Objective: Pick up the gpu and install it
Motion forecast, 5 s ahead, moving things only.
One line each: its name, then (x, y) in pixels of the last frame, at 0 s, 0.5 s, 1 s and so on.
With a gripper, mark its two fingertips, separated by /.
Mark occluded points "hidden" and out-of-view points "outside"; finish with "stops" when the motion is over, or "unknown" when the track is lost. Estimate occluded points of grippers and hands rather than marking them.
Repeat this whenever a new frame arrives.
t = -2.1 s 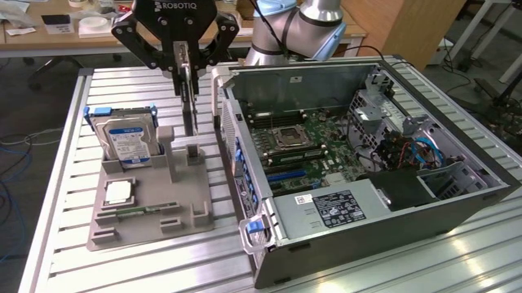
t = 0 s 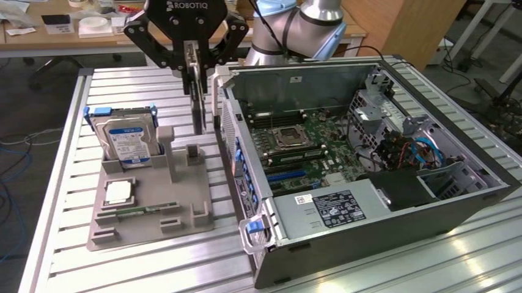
graphics card with black cooler: (197, 90) (205, 90) (213, 89) (223, 87) (231, 87) (240, 86) (249, 86) (258, 85) (265, 84) (273, 83) (281, 83)
gripper: (201, 91)/(189, 91) (208, 90)/(196, 91) (216, 89)/(204, 90) (225, 88)/(213, 89) (234, 87)/(222, 88) (242, 87)/(230, 87) (250, 86)/(239, 87) (259, 85)/(247, 86) (266, 84)/(255, 85) (274, 83)/(264, 84) (283, 83)/(272, 83)

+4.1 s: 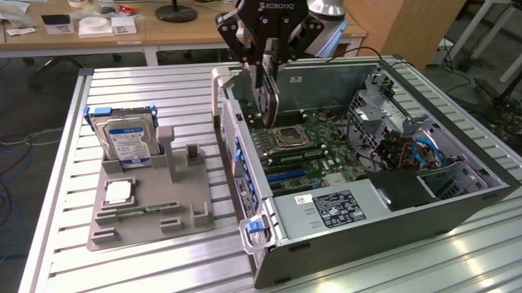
graphics card with black cooler: (267, 84) (275, 83) (283, 83) (290, 82) (298, 82) (306, 81) (313, 81) (317, 80) (319, 80) stops
gripper: (268, 84)/(257, 85) (276, 83)/(265, 84) (284, 82)/(274, 83) (292, 82)/(282, 82) (300, 81)/(290, 81) (307, 80)/(297, 81) (315, 79)/(305, 80) (321, 79)/(311, 79) stops

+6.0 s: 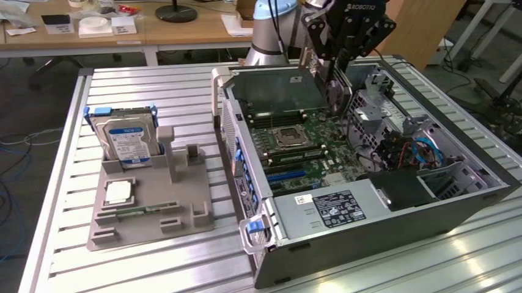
graphics card with black cooler: (333, 79) (338, 78) (341, 78) (343, 78) (350, 77) (358, 77) (365, 76) (371, 76) stops
gripper: (334, 78)/(325, 78) (341, 77)/(332, 78) (343, 77)/(333, 77) (345, 77)/(336, 77) (354, 76)/(344, 77) (362, 75)/(353, 76) (370, 75)/(362, 75) (376, 74)/(368, 75) (379, 74)/(371, 75) stops

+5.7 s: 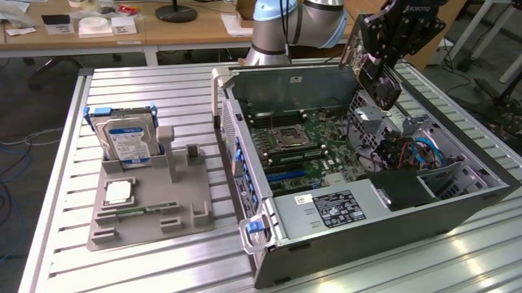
graphics card with black cooler: (376, 75) (376, 75) (375, 75) (374, 75) (372, 75) (371, 74) (370, 74) (368, 73) stops

